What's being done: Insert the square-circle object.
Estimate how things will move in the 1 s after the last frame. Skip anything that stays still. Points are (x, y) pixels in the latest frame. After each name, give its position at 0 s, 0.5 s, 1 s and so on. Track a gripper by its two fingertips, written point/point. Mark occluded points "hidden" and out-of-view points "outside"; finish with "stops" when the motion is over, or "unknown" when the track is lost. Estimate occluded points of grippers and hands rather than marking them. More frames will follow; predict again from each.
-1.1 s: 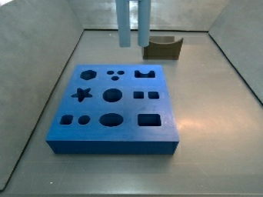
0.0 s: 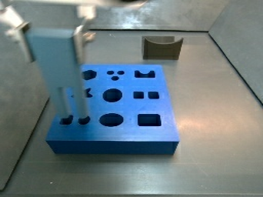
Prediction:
light blue square-circle peg: (59, 67) (55, 76) (60, 77)
robot gripper: (32, 61)/(81, 64) (30, 70)/(77, 74) (36, 71)/(82, 74)

